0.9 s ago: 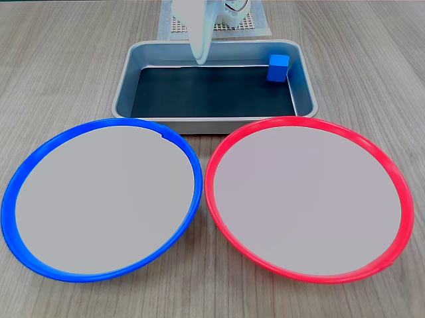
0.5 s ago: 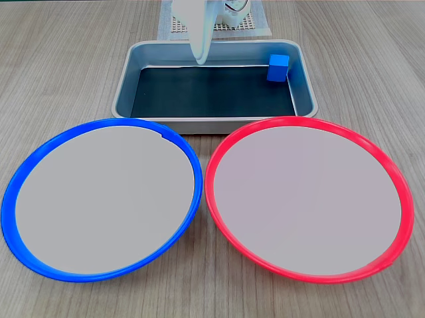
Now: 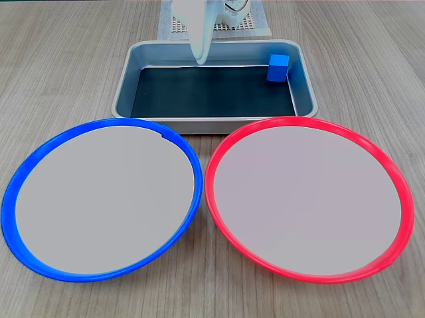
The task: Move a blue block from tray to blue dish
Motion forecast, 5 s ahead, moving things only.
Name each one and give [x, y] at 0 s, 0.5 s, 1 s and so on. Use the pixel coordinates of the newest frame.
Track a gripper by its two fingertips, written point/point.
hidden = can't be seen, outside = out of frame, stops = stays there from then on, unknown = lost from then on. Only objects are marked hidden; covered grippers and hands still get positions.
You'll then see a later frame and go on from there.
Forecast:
blue block: [278, 68] [278, 68] [278, 68] [278, 68] [278, 68] [276, 64] [274, 59] [273, 53] hidden hidden hidden
white robot gripper: [199, 59]/[201, 64] [198, 59]/[200, 64] outside [262, 0]/[254, 34] [280, 12]/[265, 51] [280, 27]/[270, 53] [275, 42]/[271, 51] [271, 58]/[273, 49] outside outside outside

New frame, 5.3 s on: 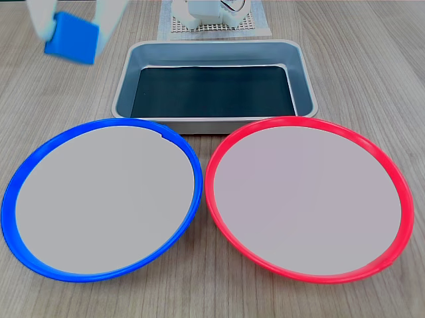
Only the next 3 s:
blue block: [72, 38] [94, 151] [107, 219] stops
white robot gripper: [46, 38]/[97, 53] [35, 140]/[105, 130] [29, 201]/[110, 176] outside [214, 50]/[214, 56] [210, 59]/[211, 64] [210, 59]/[211, 64]

